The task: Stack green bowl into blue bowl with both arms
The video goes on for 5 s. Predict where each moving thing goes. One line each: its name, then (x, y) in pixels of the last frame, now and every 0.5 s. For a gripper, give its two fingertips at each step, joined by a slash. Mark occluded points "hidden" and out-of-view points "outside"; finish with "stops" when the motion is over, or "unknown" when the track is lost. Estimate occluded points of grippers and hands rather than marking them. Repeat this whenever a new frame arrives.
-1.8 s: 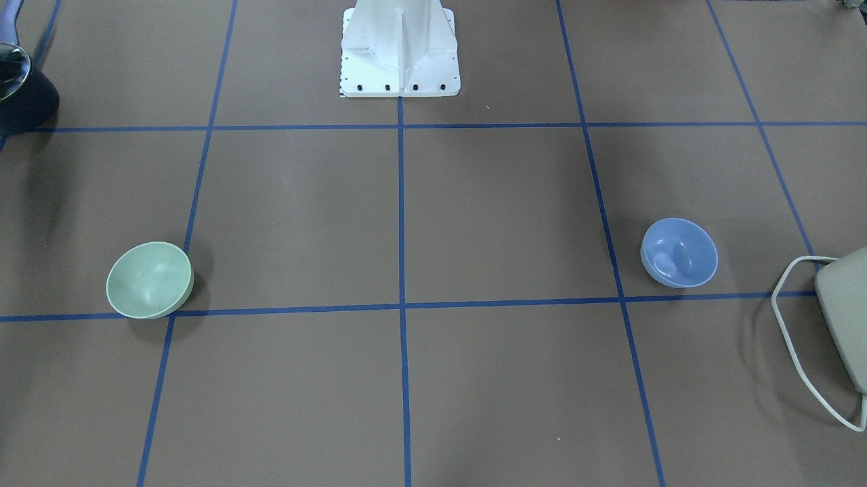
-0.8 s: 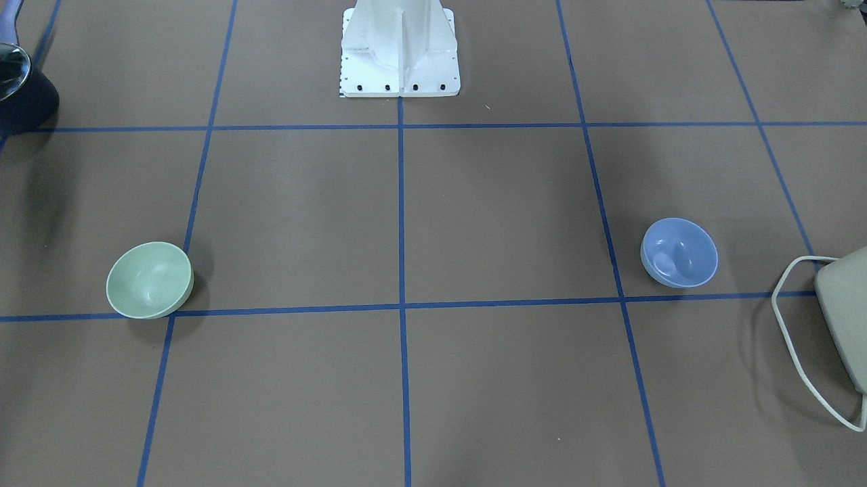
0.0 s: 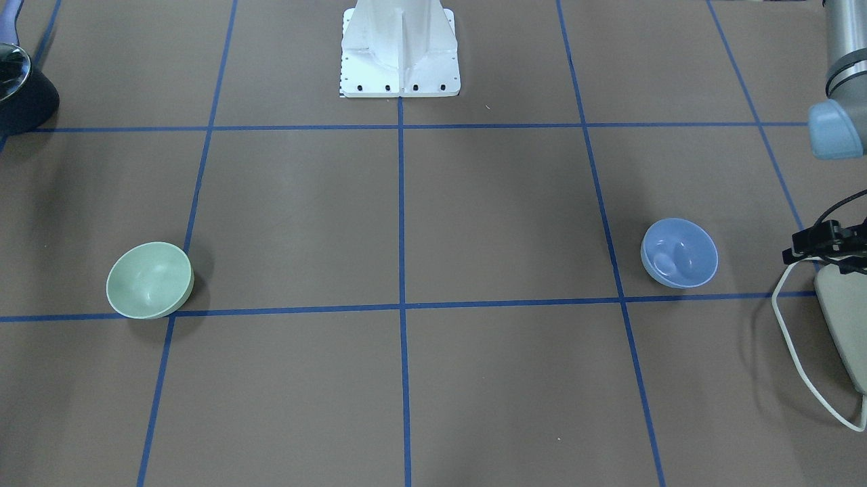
blue bowl: (679, 253) (679, 253) (679, 253) (679, 253) (679, 253) (677, 252) (671, 249) (665, 245) (652, 240) (579, 215) (505, 191)
robot's left gripper: (837, 268)/(785, 258) (793, 282)/(743, 273) (757, 289)/(711, 280) (750, 284)/(707, 275) (741, 276)/(700, 268) (726, 271)/(688, 263) (715, 269)/(692, 264) (700, 264)/(698, 263) (687, 247)/(685, 246) (642, 204)/(640, 204) (539, 175)/(536, 175)
robot's right gripper: outside outside outside outside outside outside outside outside (17, 278)/outside (89, 285)/(29, 293) (136, 321)/(82, 327)

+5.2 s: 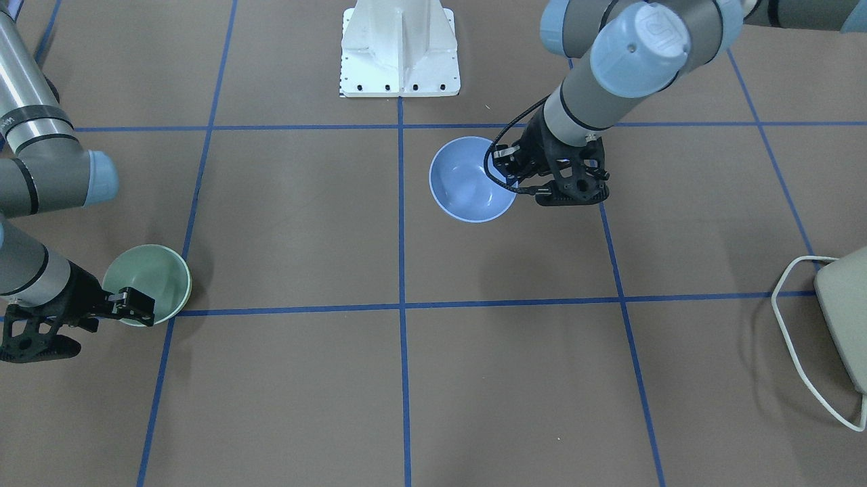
blue bowl: (473, 180) (465, 184) (457, 188) (449, 196) (441, 205) (428, 212) (414, 220) (406, 222) stops
robot's left gripper: (512, 179)/(510, 179) (495, 188)/(493, 188) (494, 188)/(492, 188) (493, 188)/(491, 188) (477, 203)/(475, 204) (452, 221)/(450, 221) (444, 220)/(442, 220) (441, 219)/(439, 219) (436, 215)/(435, 216) (435, 214)/(433, 214) (442, 211)/(420, 212)
robot's right gripper: (152, 321)/(99, 327) (156, 313)/(105, 320) (135, 301)/(84, 308) (119, 289)/(70, 298) (130, 288)/(81, 296) (134, 287)/(85, 295) (129, 289)/(101, 294) (116, 291)/(113, 292) stops

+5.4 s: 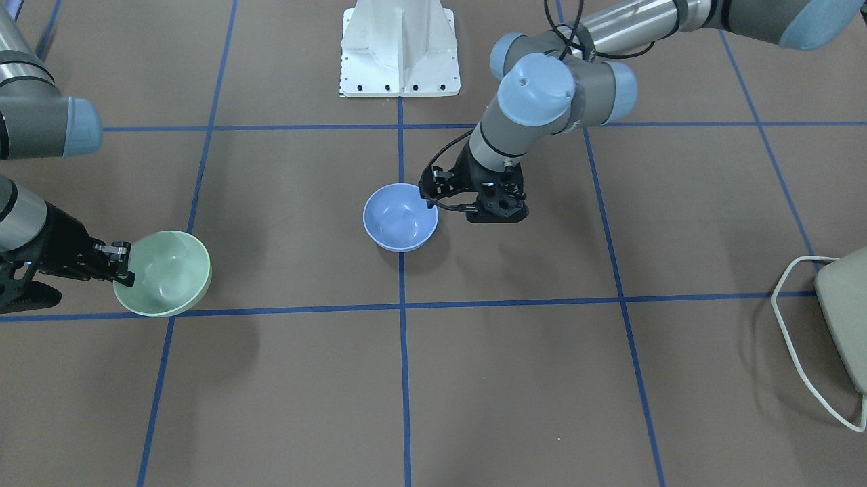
green bowl: (163, 273) (235, 249) (308, 224) (370, 204) (385, 205) (400, 206) (400, 208) stops
robot's left gripper: (477, 203)/(431, 203) (555, 199)/(508, 194) (642, 192)/(592, 183) (745, 194)/(692, 180) (807, 187)/(753, 176) (865, 198)/(812, 188) outside/(824, 187) stops
robot's right gripper: (135, 282)/(133, 282) (230, 257)/(228, 257) (302, 231)/(300, 231) (345, 209)/(342, 209) (367, 205)/(365, 205) (373, 210)/(371, 210) (371, 221)/(369, 221) stops

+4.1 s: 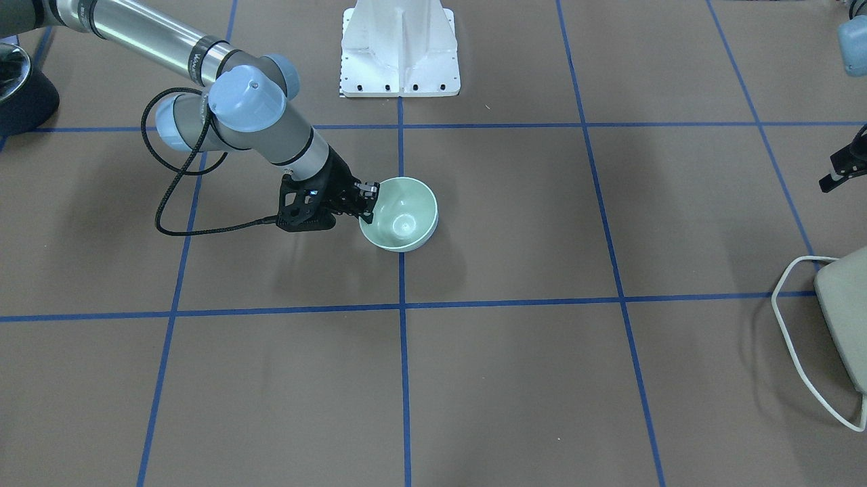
robot's left gripper: outside/(824, 188) outside/(824, 188) outside/(824, 188) outside/(824, 188) outside/(824, 188) outside/(824, 189) outside/(824, 189) outside/(845, 188) outside outside outside
robot's right gripper: (371, 221)/(369, 221) (372, 219)/(370, 219) (370, 219)/(368, 219) (370, 218)/(368, 218) (374, 216)/(368, 216) (387, 213)/(356, 215) (387, 208)/(344, 212) (286, 252)/(239, 257) (99, 318)/(39, 328) outside outside

